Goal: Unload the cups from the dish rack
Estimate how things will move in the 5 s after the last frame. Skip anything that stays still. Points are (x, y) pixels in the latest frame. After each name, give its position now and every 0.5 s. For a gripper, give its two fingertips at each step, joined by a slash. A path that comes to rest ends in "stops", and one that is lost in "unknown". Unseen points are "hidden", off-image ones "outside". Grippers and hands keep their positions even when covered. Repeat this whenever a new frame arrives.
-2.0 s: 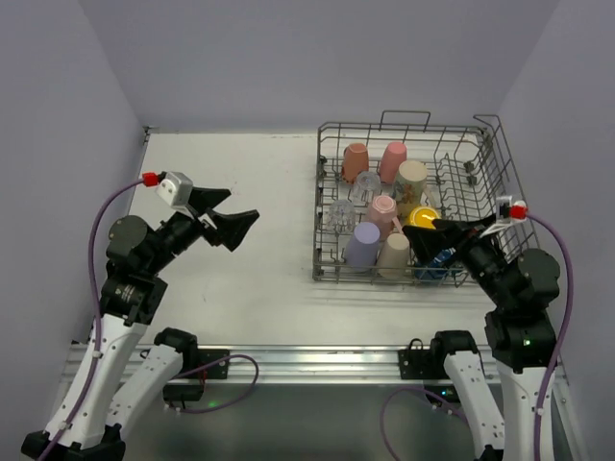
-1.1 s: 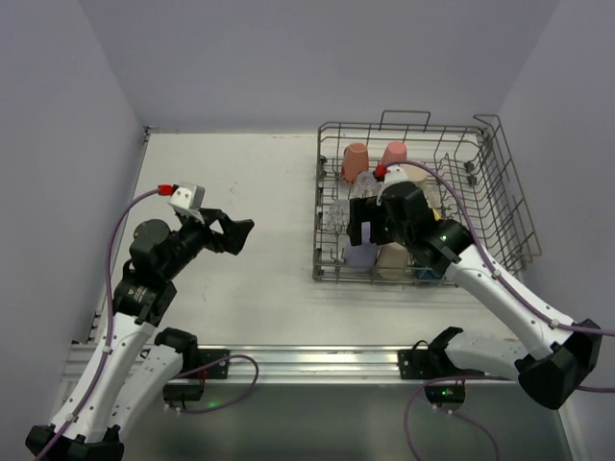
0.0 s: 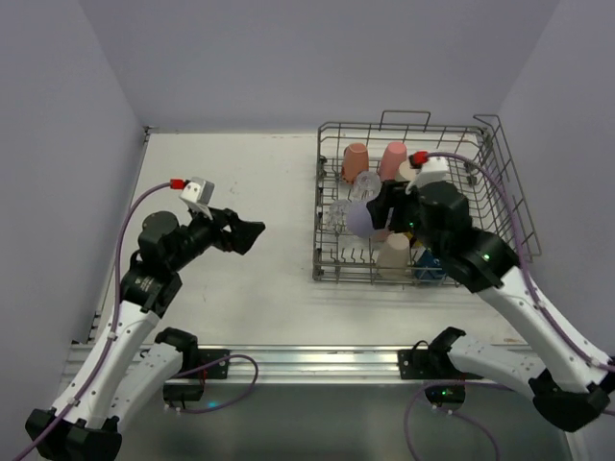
lavender plastic cup: (364, 217) (330, 200) (293, 204) (276, 180) (216, 142) (187, 163) (173, 182) (166, 186) stops
robot's left gripper: (238, 214)/(263, 224) (267, 210)/(275, 222) (272, 212)/(274, 220) (270, 188)/(270, 188) (224, 142)/(225, 142) (196, 166)/(196, 166) (181, 180)/(183, 180) (173, 187)/(186, 184) (162, 179)/(193, 171) (214, 147)/(248, 147) (237, 203)/(266, 217)
robot's right gripper: (371, 202)/(397, 200) (343, 191)/(359, 190) (312, 193)/(320, 192) (299, 201)/(310, 202) (323, 235)/(346, 231) (333, 247)/(358, 236) (330, 252)/(355, 241) (331, 252)/(356, 241) (333, 250)/(360, 239) (346, 231)/(372, 225) (327, 210)/(355, 201)

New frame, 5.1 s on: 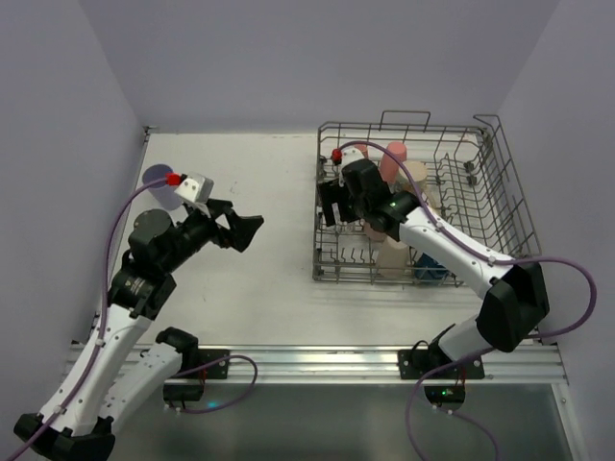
clear glass tumbler: (340, 216) (340, 216) (344, 209) (337, 204) (308, 213) (280, 203) (266, 180) hidden (206, 196) stops
robot's left gripper: (232, 202)/(262, 217) (231, 203)/(261, 217) (232, 204)/(262, 217) (261, 209)/(282, 220) (284, 220)/(290, 226) (288, 220)/(288, 220) (250, 163)/(252, 163) (217, 199)/(218, 199) (217, 199)/(219, 199) (208, 195)/(221, 196) (234, 145)/(266, 148)
robot's right gripper: (326, 212)/(356, 202) (329, 215)/(357, 203) (330, 217)/(353, 207) (343, 185)/(368, 180) (312, 208)/(320, 208) (290, 216)/(296, 217) (317, 226)/(335, 223) (326, 240)/(349, 235) (326, 243)/(348, 236) (328, 247)/(353, 239) (371, 236)/(401, 237)

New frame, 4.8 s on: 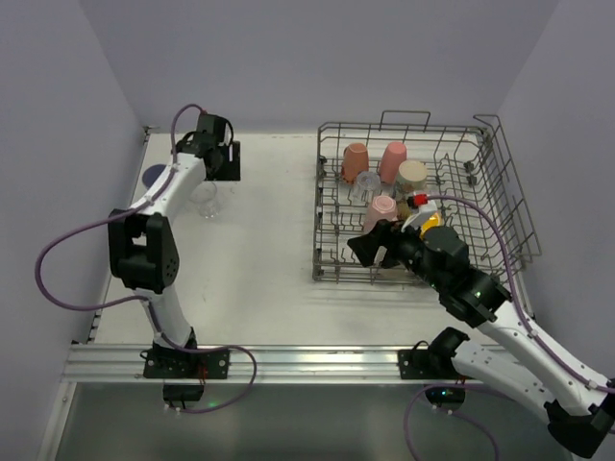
beige plastic cup: (393, 256) (393, 256) (393, 256) (397, 239) (360, 206) (310, 219) (280, 184) (258, 172) (247, 188) (244, 195) (245, 196)
robot's left gripper: (207, 178)/(234, 179) (256, 165)/(285, 177) (253, 233)/(277, 247) (275, 232)/(291, 250) (297, 237)/(301, 248) (303, 239)/(303, 246) (298, 209)/(299, 210) (269, 182)/(272, 183) (254, 198)/(257, 199) (252, 201)/(255, 201) (247, 202)/(256, 205)
robot's right gripper: (349, 240)/(375, 235) (382, 236)/(416, 240) (380, 241)/(410, 243) (393, 222)/(417, 225) (362, 195)/(375, 194) (327, 216)/(333, 214) (317, 225)/(328, 224) (339, 239)/(360, 233) (345, 250)/(368, 244) (345, 252)/(368, 246) (349, 249)/(373, 243)

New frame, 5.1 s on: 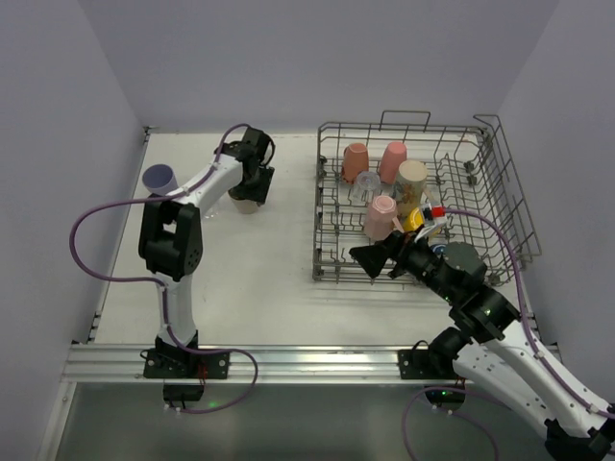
pale pink mug: (381, 218) (381, 218) (381, 218) (381, 218) (381, 218) (384, 215) (365, 211) (331, 213) (308, 217) (270, 172) (268, 172)
robot's left gripper: (244, 201)/(259, 205) (238, 182)/(268, 189) (254, 174)/(283, 187) (251, 221)/(275, 240) (253, 222)/(277, 241) (253, 221)/(277, 240) (272, 219)/(287, 235) (297, 222)/(299, 230) (305, 224)/(305, 224) (278, 179)/(280, 179) (278, 185)/(280, 185)
robot's right gripper: (351, 248)/(375, 242) (358, 241)/(386, 235) (375, 219)/(411, 220) (372, 216)/(406, 208) (364, 218)/(396, 208) (370, 214)/(397, 207) (374, 189)/(401, 190) (336, 203)/(346, 203) (312, 209)/(318, 209) (319, 221)/(333, 218) (347, 233)/(370, 227)

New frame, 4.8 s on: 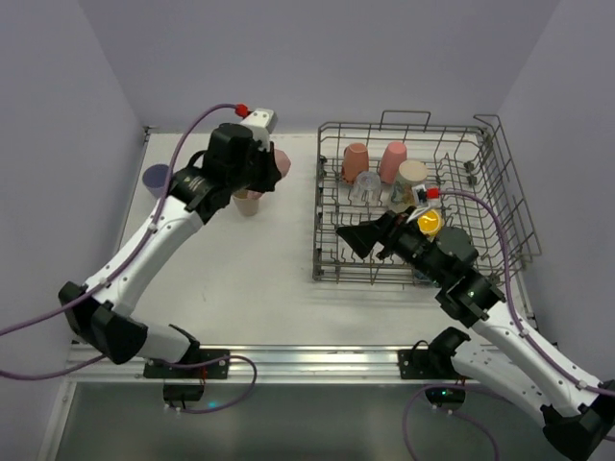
pale pink mug: (265, 169) (272, 177) (277, 183) (281, 190) stops
robot's left gripper: (277, 174)/(279, 175) (287, 181)/(289, 182) (292, 189)/(294, 190) (292, 198)/(294, 199) (290, 200)/(295, 201) (284, 194)/(298, 199) (277, 173)/(306, 183) (261, 160)/(294, 175) (251, 222)/(279, 241) (255, 226)/(281, 248) (258, 227)/(284, 248)
robot's right gripper: (339, 228)/(359, 222) (349, 236)/(373, 229) (353, 240)/(378, 230) (354, 240)/(379, 230) (354, 240)/(379, 230) (354, 240)/(380, 230) (373, 236)/(403, 233) (409, 228)/(446, 238) (428, 244)/(467, 256) (421, 247)/(458, 259) (423, 247)/(457, 260)

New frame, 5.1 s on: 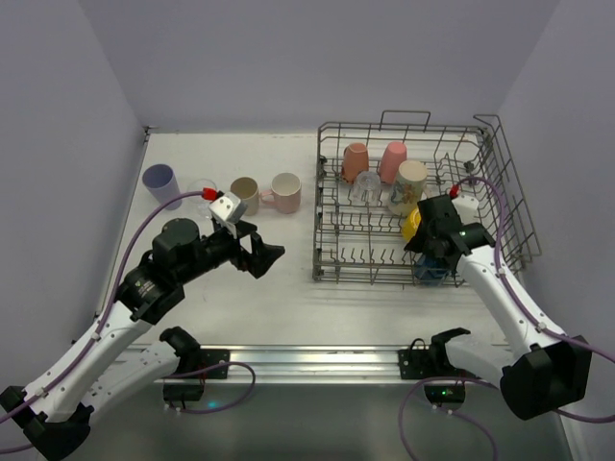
dark blue mug: (433, 264) (433, 264) (436, 250) (430, 253) (426, 256) (426, 257) (428, 249) (416, 227) (378, 210) (358, 217) (316, 202)
robot's left gripper: (257, 227)/(283, 248) (257, 227)/(283, 248) (260, 228)/(285, 249) (289, 230)/(305, 252) (298, 230)/(314, 251) (282, 229)/(301, 254) (280, 231)/(300, 255) (299, 228)/(313, 250) (334, 227)/(342, 239) (351, 226)/(354, 230) (323, 216)/(324, 217)
robot's right gripper: (425, 248)/(457, 260) (428, 248)/(457, 260) (436, 233)/(466, 246) (435, 212)/(437, 213) (415, 230)/(450, 246) (415, 242)/(449, 257) (419, 239)/(449, 253) (413, 211)/(442, 225) (373, 200)/(390, 209) (356, 212)/(365, 218) (344, 218)/(353, 222)

